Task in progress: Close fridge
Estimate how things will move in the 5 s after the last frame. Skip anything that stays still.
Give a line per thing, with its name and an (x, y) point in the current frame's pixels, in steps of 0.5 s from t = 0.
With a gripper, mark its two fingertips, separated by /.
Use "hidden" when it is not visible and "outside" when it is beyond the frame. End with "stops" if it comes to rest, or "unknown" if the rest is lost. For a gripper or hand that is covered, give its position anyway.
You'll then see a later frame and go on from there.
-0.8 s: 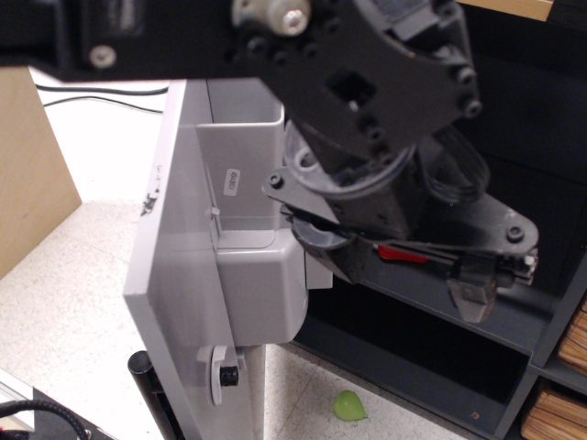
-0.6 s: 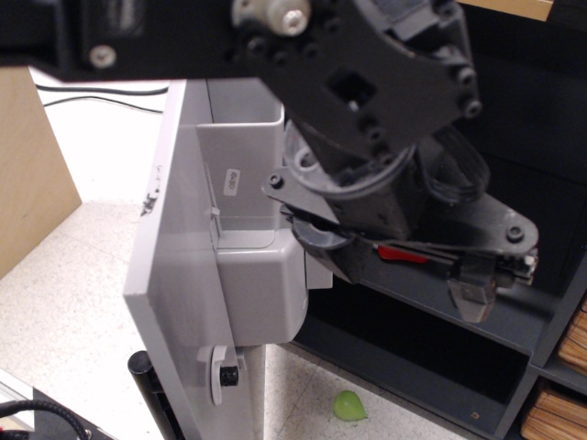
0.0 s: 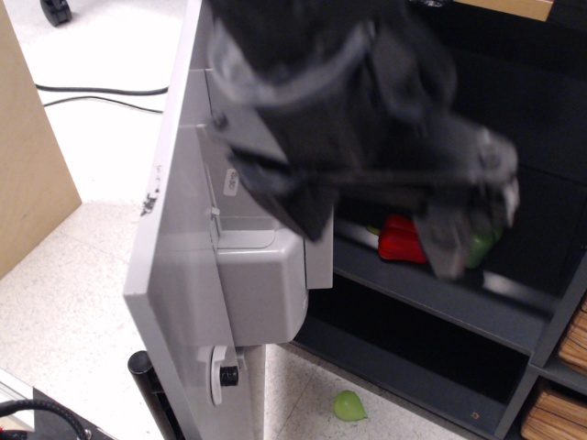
gray toy fridge door: (217, 273) (217, 273) (217, 273) (230, 274) (265, 274) (349, 249) (384, 208) (388, 200) (389, 198) (391, 193) (394, 187)
black two-finger gripper: (315, 239)/(449, 277) (189, 226)/(328, 245) (94, 220)/(228, 220) (125, 221)/(248, 211) (223, 221)/(342, 208) (380, 183)/(502, 164) (460, 94)/(585, 78) (364, 178)/(482, 163) (391, 205)/(493, 197) (437, 210)/(530, 205) (461, 207)/(550, 202)

